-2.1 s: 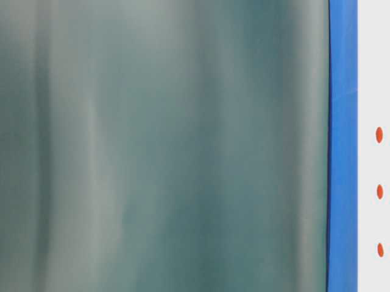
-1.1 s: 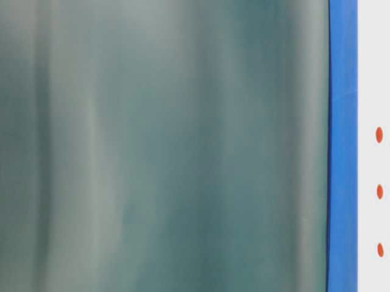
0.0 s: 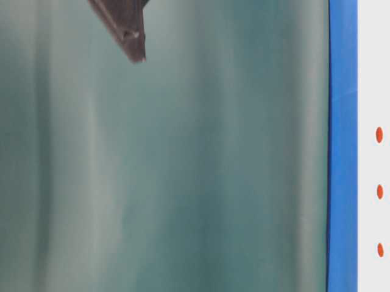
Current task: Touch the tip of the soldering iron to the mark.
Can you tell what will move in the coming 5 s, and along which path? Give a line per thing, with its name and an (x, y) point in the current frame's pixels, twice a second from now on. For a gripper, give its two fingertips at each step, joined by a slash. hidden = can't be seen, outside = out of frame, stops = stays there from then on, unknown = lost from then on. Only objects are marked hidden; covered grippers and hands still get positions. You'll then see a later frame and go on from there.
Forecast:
red soldering iron: hidden hidden hidden hidden hidden hidden hidden (294, 158) (247, 148) (228, 134) (223, 122)
black gripper: (138, 35)/(141, 61) (217, 93)/(215, 126) (367, 137)/(337, 167) outside outside outside outside (310, 100)/(302, 115) (259, 99)/(253, 111) (238, 98)/(233, 108) (232, 94)/(227, 102)

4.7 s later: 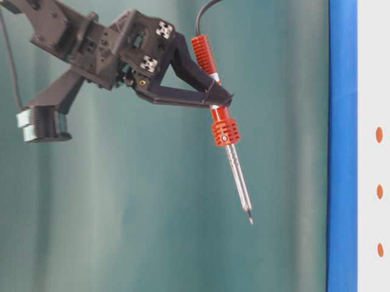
red soldering iron: (223, 125) (222, 120) (245, 119) (265, 117) (276, 119) (303, 153) (328, 161) (335, 162) (324, 162) (306, 161) (288, 161)
black gripper: (233, 96)/(228, 104) (232, 93)/(227, 100) (250, 91)/(246, 99) (267, 88)/(264, 96) (277, 87)/(274, 96) (304, 124)/(301, 131) (331, 130)/(328, 139) (339, 129)/(336, 139) (329, 129)/(326, 138) (311, 130)/(307, 138) (292, 131)/(289, 139)

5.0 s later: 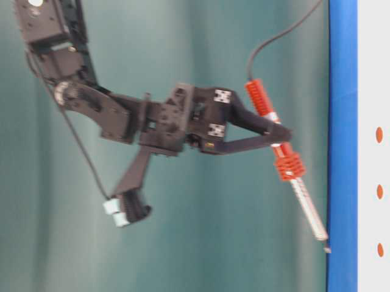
red soldering iron: (287, 161) (252, 156) (216, 151) (216, 118) (219, 84) (218, 73) (225, 78) (273, 89) (335, 100) (340, 99) (340, 98)
black gripper: (291, 131)/(288, 139) (256, 126)/(252, 134) (221, 121)/(217, 129) (219, 87)/(216, 95) (222, 52)/(218, 62) (222, 40)/(218, 50) (229, 46)/(225, 56) (278, 57)/(274, 66) (342, 66)/(337, 76) (349, 64)/(345, 74) (349, 63)/(345, 74)

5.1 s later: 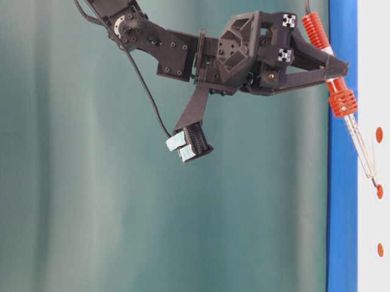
red soldering iron: (340, 98) (304, 102) (269, 106) (240, 102) (237, 68) (235, 34) (281, 36) (328, 39) (338, 38) (341, 36) (324, 37)
black gripper: (349, 63)/(345, 74) (312, 69)/(308, 79) (275, 74)/(272, 84) (245, 71)/(242, 80) (242, 35)/(239, 44) (240, 0)/(237, 9) (287, 2)/(284, 11) (334, 4)/(331, 14) (346, 3)/(342, 13) (349, 2)/(345, 11) (333, 2)/(329, 12)

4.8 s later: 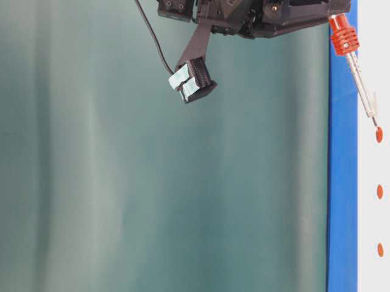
red soldering iron: (342, 35) (298, 39) (254, 42) (230, 38) (238, 22) (247, 5) (289, 35) (343, 80) (389, 119) hidden hidden
black gripper: (351, 1)/(347, 10) (306, 4)/(302, 14) (261, 8)/(257, 18) (233, 10)/(229, 21) outside outside outside outside outside outside outside

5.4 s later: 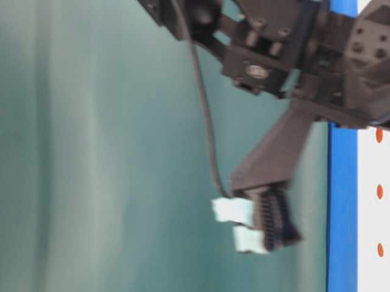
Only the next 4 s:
black gripper: outside (310, 79)/(288, 94) (234, 49)/(222, 61) (186, 30)/(181, 40) outside outside outside outside outside

